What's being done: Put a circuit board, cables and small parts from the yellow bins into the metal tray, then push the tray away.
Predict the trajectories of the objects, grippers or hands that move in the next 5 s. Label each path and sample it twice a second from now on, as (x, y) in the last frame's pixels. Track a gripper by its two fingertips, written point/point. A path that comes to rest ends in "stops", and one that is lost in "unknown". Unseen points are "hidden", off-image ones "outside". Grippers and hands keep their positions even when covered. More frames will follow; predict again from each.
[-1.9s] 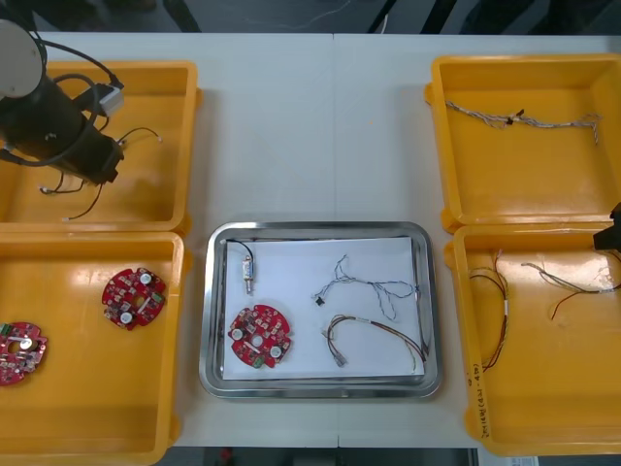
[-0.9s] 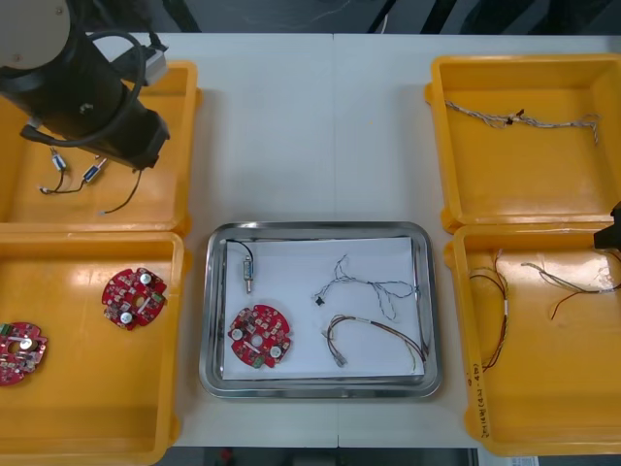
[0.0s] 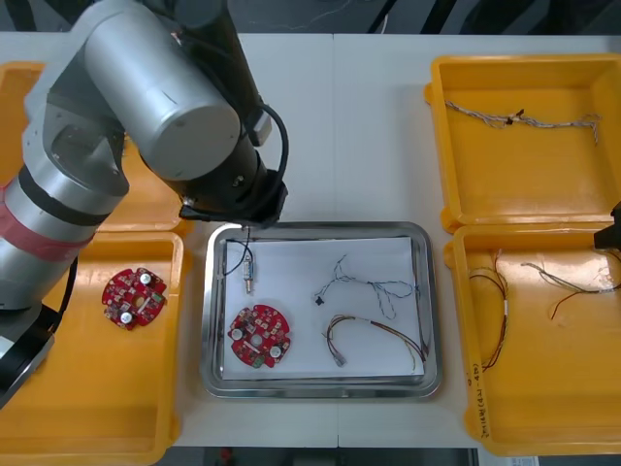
small brass motor with black wire: (249, 219) (275, 252) (285, 270) (282, 275) stops
robot's left gripper: (257, 220)/(247, 218) (283, 250)/(273, 249) (295, 264)/(286, 263) (290, 271)/(281, 270) (293, 272)/(270, 269) (299, 269)/(269, 266) (281, 251)/(248, 251) (221, 211)/(186, 212) (143, 169)/(106, 172) (88, 181)/(53, 179) (59, 218)/(22, 217)
robot's right gripper: (596, 243)/outside (596, 243)/outside (596, 243)/outside (595, 243)/outside (595, 243)/outside (595, 243)/outside (592, 244)/outside (588, 244)/outside (557, 250)/(594, 245) (475, 266)/(506, 248) (429, 305)/(452, 278)

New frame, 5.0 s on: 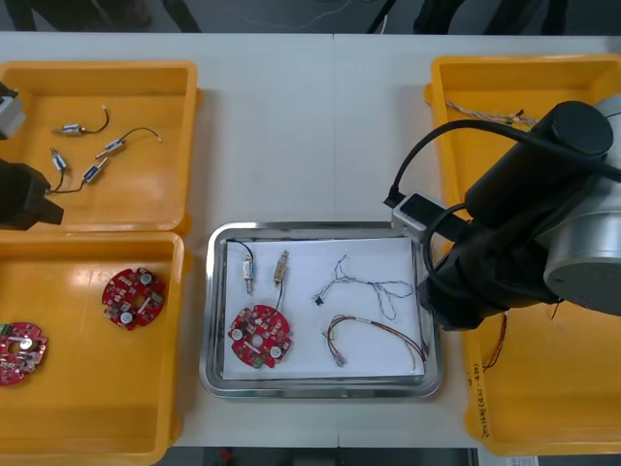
robot's left gripper: (59, 218)/(22, 217) (27, 240)/outside (19, 243)/outside stops
robot's right gripper: (429, 305)/(452, 278) (343, 334)/(365, 303) (320, 365)/(331, 326) (322, 378)/(326, 341) (326, 395)/(326, 358) (324, 399)/(324, 363) (321, 405)/(323, 369) (317, 406)/(319, 370) (317, 406)/(319, 370) (317, 401)/(319, 374) (316, 386)/(316, 385)

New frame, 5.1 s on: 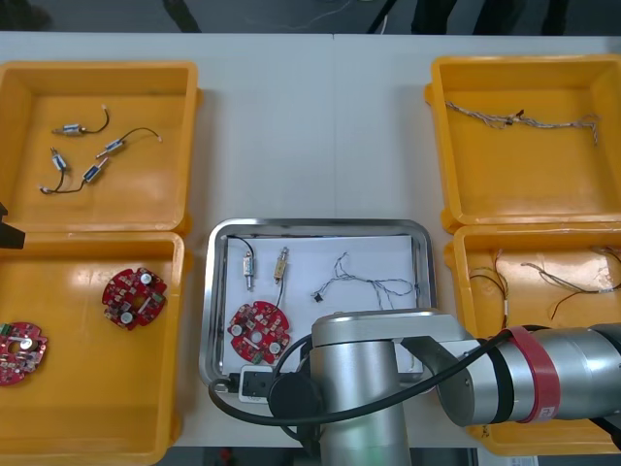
small brass motor with black wire: (280, 270) (280, 269) (280, 269) (280, 269) (280, 269) (280, 269) (280, 269) (280, 269) (280, 266) (280, 262) (279, 254)
metal tray: (319, 306) (319, 304) (319, 304) (319, 304) (319, 304) (319, 304) (319, 304) (319, 304) (319, 301) (318, 296) (317, 288)
robot's right gripper: (316, 386)/(316, 385) (313, 390)/(314, 363) (313, 397)/(314, 360) (314, 397)/(315, 361) (314, 400)/(315, 364) (315, 402)/(315, 366) (315, 398)/(316, 363) (314, 399)/(315, 363) (315, 389)/(315, 373) (314, 384)/(314, 374) (312, 373)/(313, 363)

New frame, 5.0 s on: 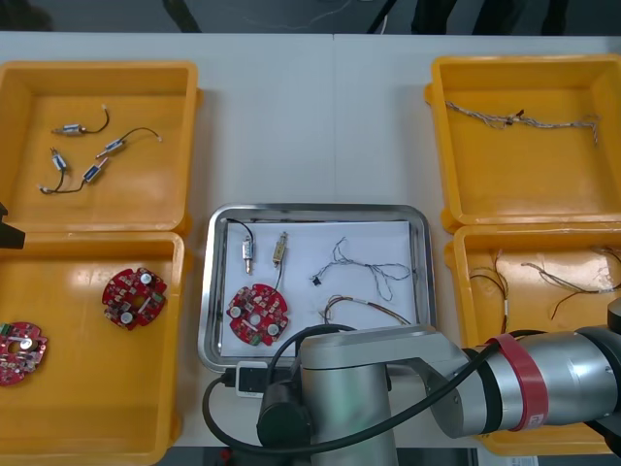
small brass motor with black wire: (279, 254) (277, 237) (278, 214) (277, 189) (277, 169) (278, 152) (276, 137) (275, 121) (275, 105) (279, 98) (282, 90)
metal tray: (317, 288) (317, 267) (318, 241) (315, 214) (314, 193) (314, 175) (312, 159) (309, 142) (308, 126) (310, 119) (311, 112)
robot's right gripper: (312, 373)/(313, 363) (313, 351)/(313, 342) (317, 321)/(317, 313) (312, 291)/(312, 283) (310, 265)/(310, 257) (311, 246)/(311, 238) (309, 227)/(309, 220) (307, 206)/(307, 199) (303, 187)/(303, 181) (305, 175)/(306, 169) (303, 180)/(305, 160)

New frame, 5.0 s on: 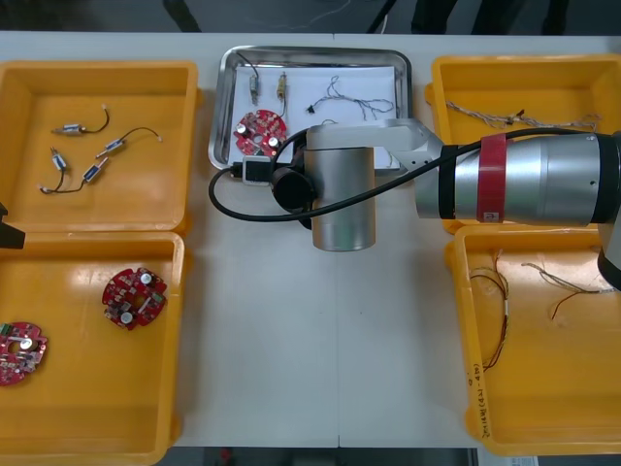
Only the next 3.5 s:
robot's right gripper: (303, 180)/(305, 160) (299, 194)/(301, 165) (286, 210)/(291, 177) (324, 240)/(342, 206) (395, 209)/(429, 191) (508, 202)/(545, 201) (578, 229)/(617, 230) (591, 237)/outside

